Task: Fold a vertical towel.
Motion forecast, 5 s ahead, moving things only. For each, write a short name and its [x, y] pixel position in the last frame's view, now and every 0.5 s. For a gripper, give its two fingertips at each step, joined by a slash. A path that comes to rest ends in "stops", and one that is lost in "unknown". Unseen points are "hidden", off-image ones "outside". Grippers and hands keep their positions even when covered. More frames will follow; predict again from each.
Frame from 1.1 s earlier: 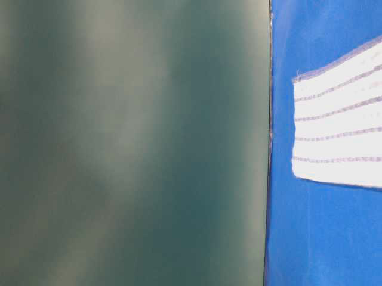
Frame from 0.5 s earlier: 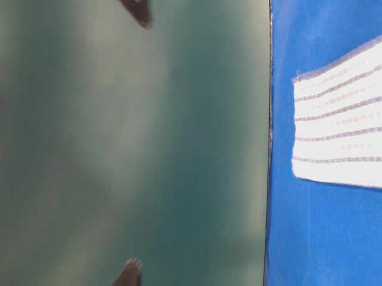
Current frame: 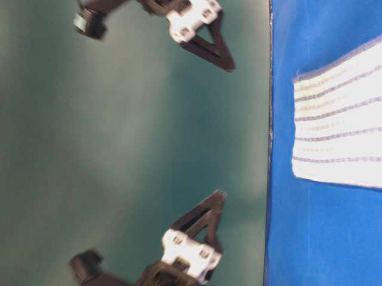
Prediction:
white towel with blue stripes: [341, 120] [341, 120] [341, 120] [333, 121] [318, 121] [304, 121] [315, 120] [353, 112] [354, 114] stops
left gripper: [224, 194]/[218, 191] [281, 172]/[275, 167] [302, 165]/[297, 159] [285, 165]/[280, 161] [257, 167]/[253, 163] [230, 169]/[225, 165] [269, 181]/[263, 176] [366, 186]/[357, 179] [381, 190]/[380, 181] [369, 207]/[362, 187] [291, 257]/[269, 229]
right gripper: [233, 67]/[230, 71] [288, 77]/[284, 82] [304, 82]/[299, 88] [283, 82]/[279, 87] [252, 80]/[248, 85] [221, 79]/[217, 84] [247, 60]/[242, 66] [340, 36]/[334, 43] [374, 35]/[362, 43] [361, 31]/[340, 42] [246, 7]/[239, 26]

